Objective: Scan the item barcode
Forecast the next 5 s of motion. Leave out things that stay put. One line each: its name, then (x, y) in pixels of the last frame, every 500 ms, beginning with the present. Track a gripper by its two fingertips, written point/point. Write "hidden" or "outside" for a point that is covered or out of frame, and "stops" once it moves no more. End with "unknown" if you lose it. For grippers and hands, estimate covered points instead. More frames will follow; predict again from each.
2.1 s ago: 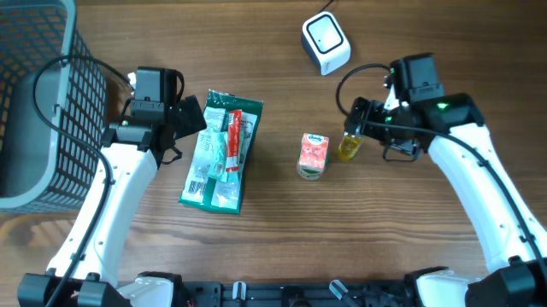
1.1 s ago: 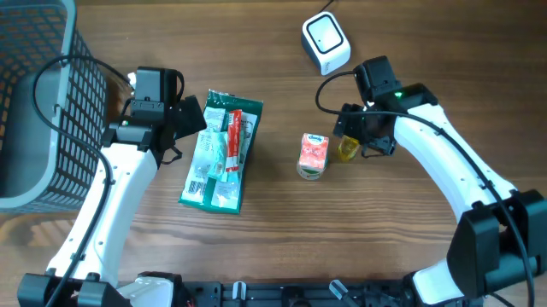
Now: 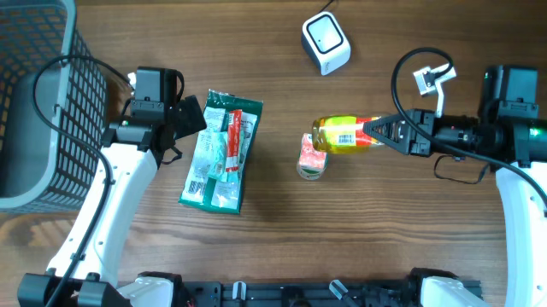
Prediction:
yellow oil bottle: (357, 134) (335, 146) (313, 158) (296, 167) (298, 164) (299, 161) (316, 128) (342, 75) (363, 32) hidden (349, 25)
robot's right gripper: (366, 127)/(370, 126) (355, 141)/(358, 140) (310, 152)/(314, 150) (305, 160)/(307, 158) (305, 162)/(306, 159) (305, 161)/(307, 158) (322, 131)/(334, 131) (355, 57)/(371, 58) (358, 23)/(375, 23) (321, 12)/(335, 6) (323, 21)/(331, 13)

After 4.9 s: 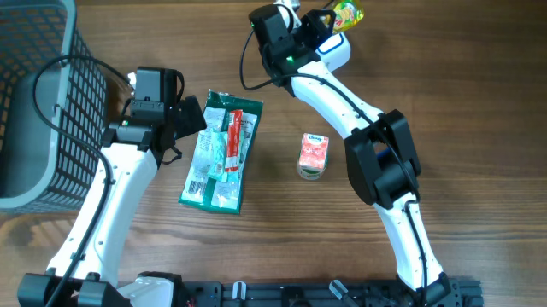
yellow oil bottle: (338, 20) (390, 46) (442, 72) (460, 107) (457, 114) (455, 122) stops
robot's right gripper: (322, 22)/(331, 14) (326, 21)/(336, 13) (446, 45)/(465, 49) (455, 104)/(470, 110) (450, 113)/(464, 120) (444, 105)/(481, 121) (378, 95)/(408, 103) (321, 151)/(334, 154) (320, 149)/(330, 152) (308, 146)/(339, 154) (312, 145)/(334, 151)

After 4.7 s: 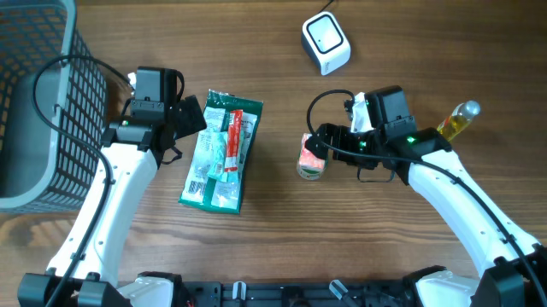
red tissue pack: (314, 151) (314, 151) (314, 151) (314, 151) (314, 151) (314, 151) (314, 151) (312, 149) (308, 145) (303, 160) (303, 169)
robot's right gripper: (307, 145)/(339, 152) (313, 146)/(333, 152) (313, 146)/(333, 152) (313, 146)/(333, 152) (314, 147)/(333, 152) (316, 149)/(332, 154) (317, 151)/(330, 155) (316, 152)/(324, 154) (314, 151)/(315, 151) (311, 157)/(311, 157) (313, 163)/(313, 163)

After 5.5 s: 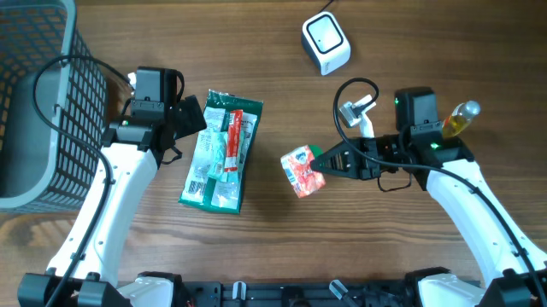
red tissue pack: (303, 171) (303, 176) (303, 177) (303, 177) (303, 177) (302, 179) (302, 179) (302, 179) (299, 170) (299, 151) (323, 129)
robot's right gripper: (313, 166)/(313, 166) (313, 169)/(313, 169) (313, 169)/(313, 169) (313, 169)/(313, 169) (313, 170)/(313, 169) (313, 171)/(313, 171) (313, 171)/(313, 171) (313, 171)/(313, 171) (310, 163)/(310, 163) (312, 144)/(312, 144) (326, 114)/(326, 114)

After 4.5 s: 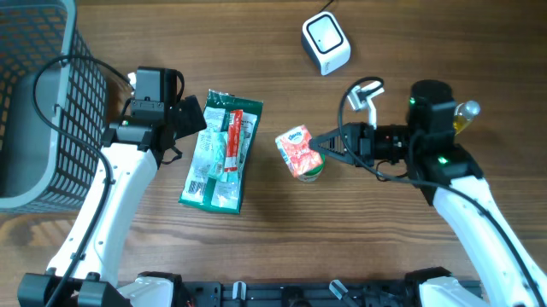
red tissue pack: (299, 151) (323, 129) (348, 106) (362, 93) hidden hidden hidden (384, 148) (390, 166) (392, 173) (401, 174)
robot's right gripper: (312, 144)/(312, 144) (326, 114)/(326, 114) (356, 121)/(357, 121) (386, 56)/(386, 56) (347, 21)/(347, 21) (329, 27)/(330, 26) (380, 45)/(380, 45) (387, 135)/(387, 135) (387, 173)/(387, 173) (366, 158)/(374, 158) (384, 170)/(386, 171)

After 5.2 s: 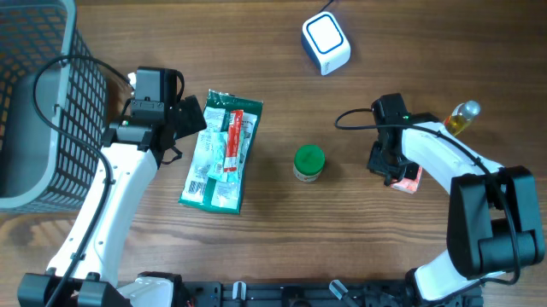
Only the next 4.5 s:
robot's right gripper: (389, 172)/(391, 173) (337, 142)/(370, 151) (336, 142)/(367, 150) (341, 119)/(376, 127) (293, 133)/(338, 133) (291, 133)/(334, 133) (290, 133)/(334, 133) (290, 131)/(333, 131) (284, 144)/(326, 145) (297, 159)/(321, 161)

